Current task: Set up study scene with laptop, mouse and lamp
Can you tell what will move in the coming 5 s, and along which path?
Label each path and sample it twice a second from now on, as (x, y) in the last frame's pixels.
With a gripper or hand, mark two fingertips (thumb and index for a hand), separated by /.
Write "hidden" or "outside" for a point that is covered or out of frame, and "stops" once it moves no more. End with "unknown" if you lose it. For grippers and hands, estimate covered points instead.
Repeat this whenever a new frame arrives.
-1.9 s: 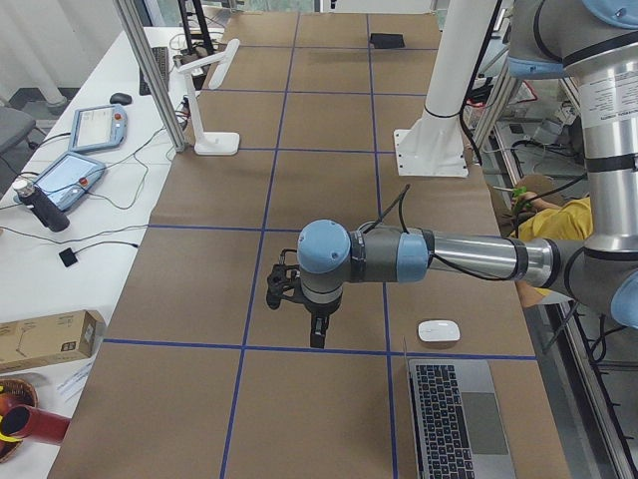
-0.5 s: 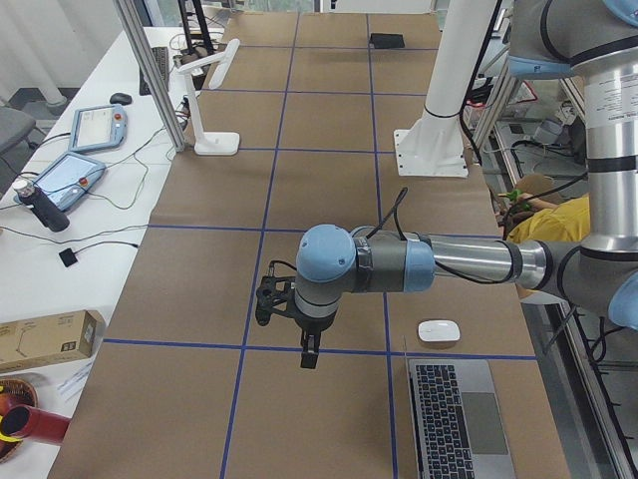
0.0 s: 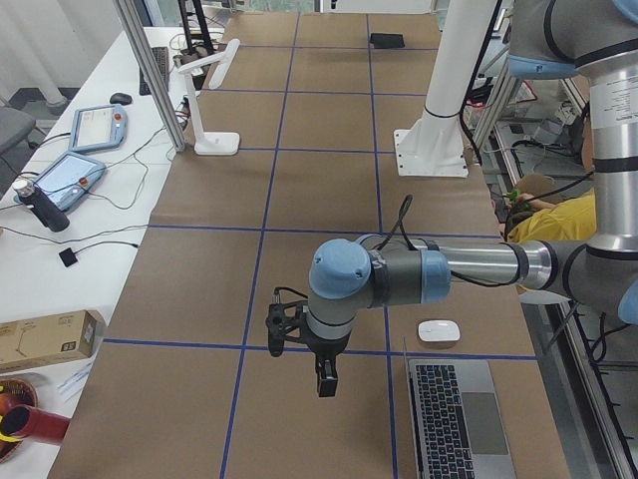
grey laptop: (455, 425) (455, 425) (455, 425) (455, 425) (455, 425) (450, 428) (418, 424) (367, 395) (328, 336) (297, 266) (287, 212)
robot's left gripper: (322, 389)/(319, 347) (384, 415)/(358, 377) (428, 408)/(387, 387) (436, 411)/(395, 403) (431, 412)/(403, 408) (416, 409)/(414, 408) (391, 390)/(389, 390) (341, 355)/(339, 354) (294, 276)/(292, 276) (260, 201)/(258, 201) (262, 156)/(260, 156)

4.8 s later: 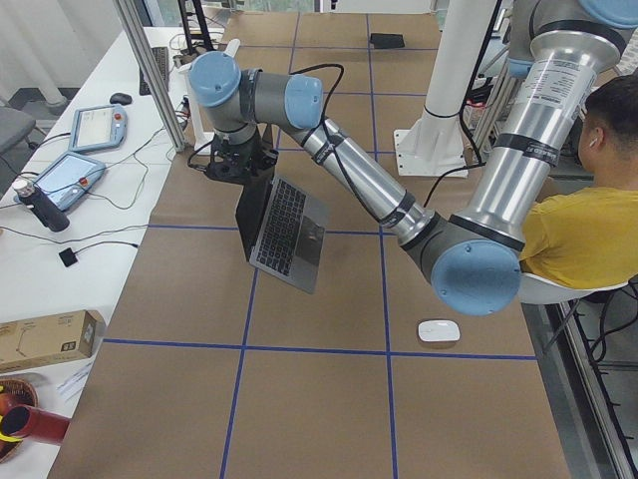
grey laptop: (281, 229) (293, 194) (294, 177) (290, 169) (285, 169) (282, 171) stops
person's hand: outside (515, 198)/(508, 199) (515, 198)/(508, 199) (515, 198)/(507, 199) (517, 195)/(510, 197) (520, 194)/(513, 195) (521, 194)/(513, 195) (522, 194)/(514, 195) (524, 194)/(517, 196) (526, 196)/(521, 198) (527, 196)/(523, 199)
robot's left gripper: (257, 173)/(255, 173) (269, 142)/(268, 142) (274, 125)/(272, 125) (265, 125)/(264, 125) (257, 133)/(256, 133) (254, 139)/(252, 139) (255, 142)/(253, 142) (260, 141)/(248, 140) (261, 132)/(235, 127) (266, 156)/(241, 141) (268, 214)/(251, 190)

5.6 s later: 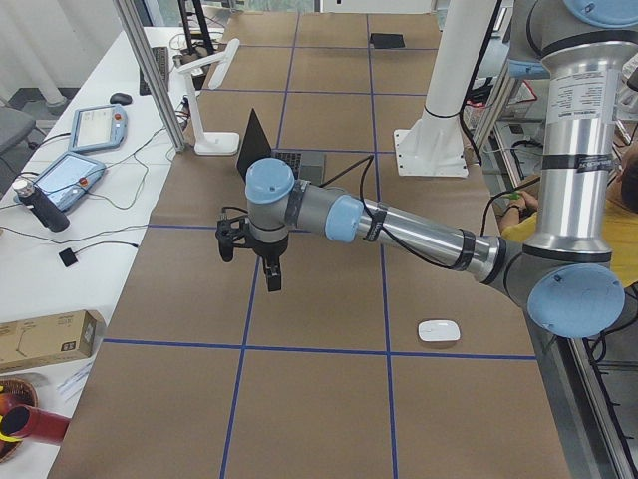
robot's left gripper: (272, 286)/(267, 254) (282, 340)/(285, 304) (296, 357)/(299, 320) (301, 358)/(303, 321) (308, 361)/(310, 324) stops
robot's right gripper: (338, 10)/(338, 1) (349, 11)/(352, 4) (357, 13)/(366, 7) (365, 15)/(379, 11) (367, 14)/(382, 9) (370, 15)/(385, 10) (371, 27)/(384, 19) (369, 36)/(381, 27) (370, 40)/(382, 31) stops

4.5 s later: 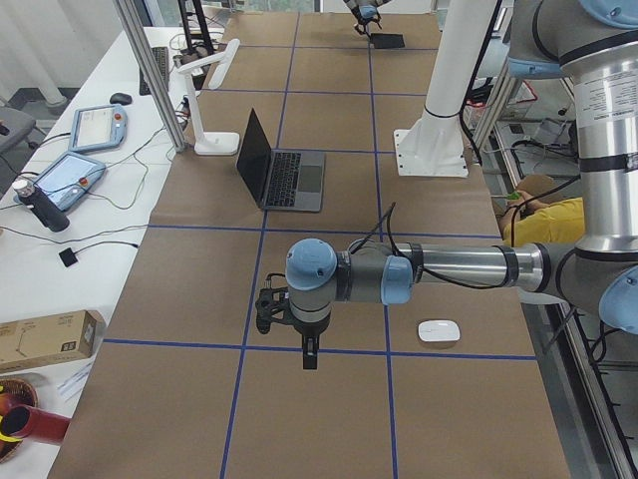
black mouse pad: (387, 41) (387, 40) (388, 40) (387, 40) (385, 41) (370, 45) (347, 51) (328, 58) (321, 70) (314, 82) (310, 95)
robot's right gripper: (371, 43)/(381, 34) (374, 40)/(382, 33) (375, 39)/(382, 32) (375, 39)/(381, 33) (374, 38)/(374, 38) (366, 38)/(366, 38) (342, 42)/(342, 42) (321, 45)/(321, 45) (309, 56)/(309, 56) (310, 68)/(310, 68) (325, 80)/(325, 80)

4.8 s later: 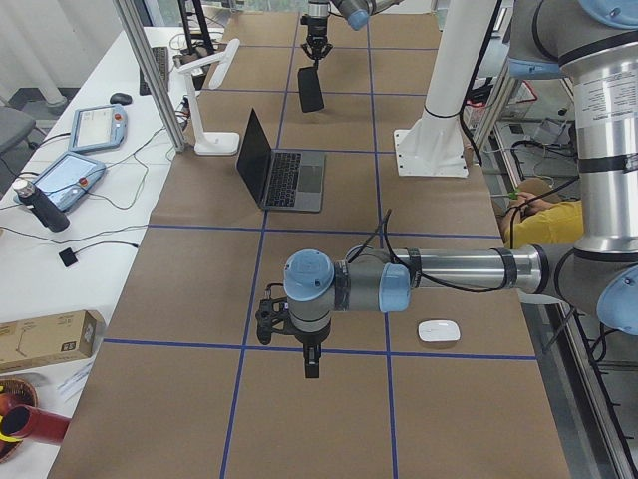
black mouse pad: (310, 89) (310, 101) (310, 114) (309, 123) (306, 125) (303, 127) (300, 128) (297, 128) stops
robot's left gripper: (312, 371)/(313, 333) (311, 372)/(312, 334) (311, 372)/(311, 335) (311, 373)/(311, 335) (312, 373)/(312, 335) (312, 375)/(312, 337) (313, 375)/(312, 338) (312, 375)/(312, 338) (305, 369)/(305, 332) (288, 355)/(293, 318) (289, 349)/(297, 313)
robot's right gripper: (316, 73)/(316, 73) (325, 93)/(325, 93) (309, 108)/(309, 108) (292, 113)/(292, 113) (284, 119)/(285, 119) (286, 125)/(286, 125) (283, 123)/(283, 123) (282, 123)/(283, 123) (274, 116)/(290, 117) (276, 102)/(292, 98) (286, 77)/(296, 70)

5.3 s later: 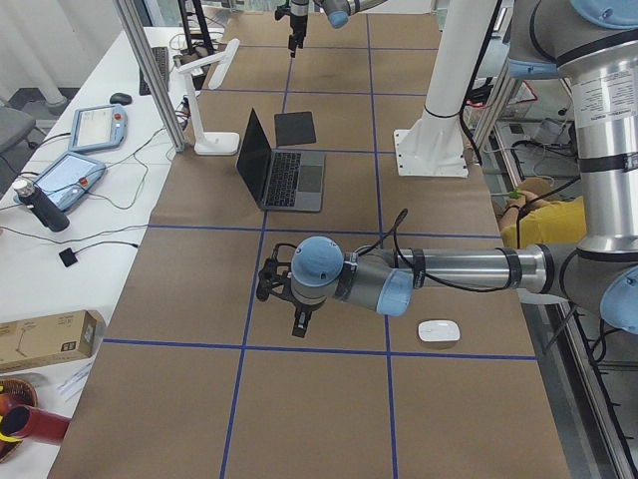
robot's left gripper: (300, 326)/(309, 291) (335, 315)/(340, 283) (380, 326)/(383, 296) (412, 337)/(412, 308) (426, 335)/(423, 306) (434, 344)/(432, 315) (438, 342)/(435, 313) (441, 345)/(439, 317) (441, 346)/(439, 318) (441, 343)/(440, 322) (440, 333)/(439, 314)
robot's right gripper: (294, 62)/(301, 54) (312, 42)/(313, 33) (327, 31)/(327, 23) stops

